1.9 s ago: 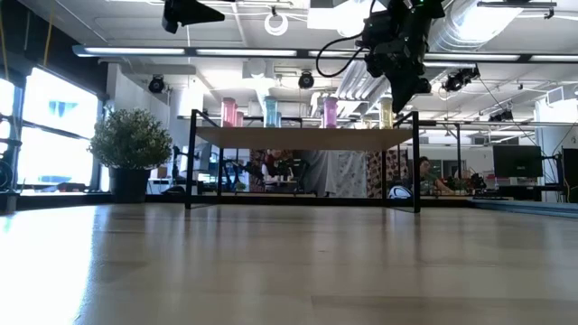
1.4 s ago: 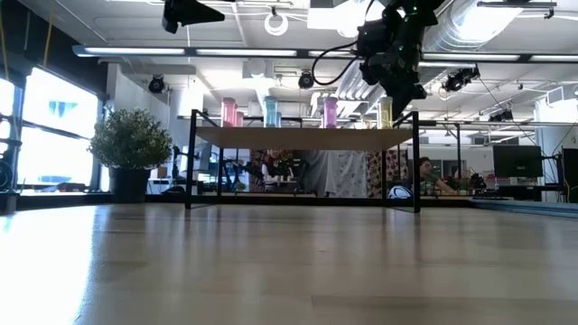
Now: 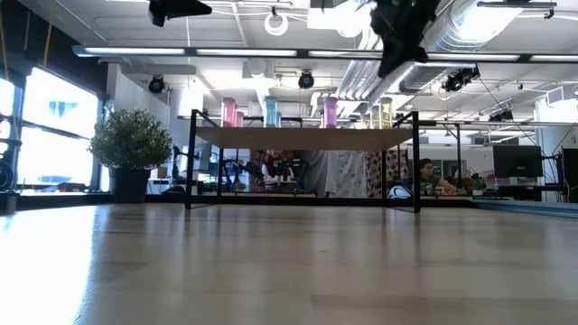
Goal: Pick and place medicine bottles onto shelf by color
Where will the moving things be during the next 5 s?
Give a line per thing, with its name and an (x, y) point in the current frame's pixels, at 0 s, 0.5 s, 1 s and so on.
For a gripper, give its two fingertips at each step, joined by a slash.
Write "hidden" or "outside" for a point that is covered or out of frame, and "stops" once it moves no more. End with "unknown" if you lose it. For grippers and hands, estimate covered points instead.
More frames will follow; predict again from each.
robot's left gripper: (216, 9)/outside outside outside (173, 6)/outside outside (163, 0)/outside (156, 28)/(144, 4) (150, 54)/(139, 34) (154, 72)/(147, 55) stops
robot's right gripper: (383, 82)/(383, 82) (346, 43)/(346, 43) (339, 37)/(339, 37) (344, 52)/(344, 52) (333, 83)/(333, 83) (332, 106)/(332, 106) (334, 96)/(334, 96) (330, 97)/(330, 97) (330, 105)/(330, 105) (326, 109)/(326, 109) (323, 108)/(323, 108)

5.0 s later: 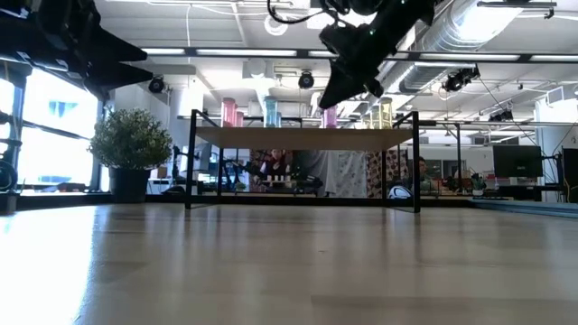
robot's left gripper: (154, 74)/(149, 59) (154, 76)/(149, 60) (153, 79)/(148, 64) (152, 91)/(147, 77) (156, 95)/(148, 81) stops
robot's right gripper: (323, 108)/(323, 108) (323, 116)/(323, 116) (317, 110)/(317, 110) (300, 72)/(300, 72) (302, 25)/(302, 25) outside (428, 32)/(428, 32) (449, 65)/(449, 65) (453, 97)/(453, 97) stops

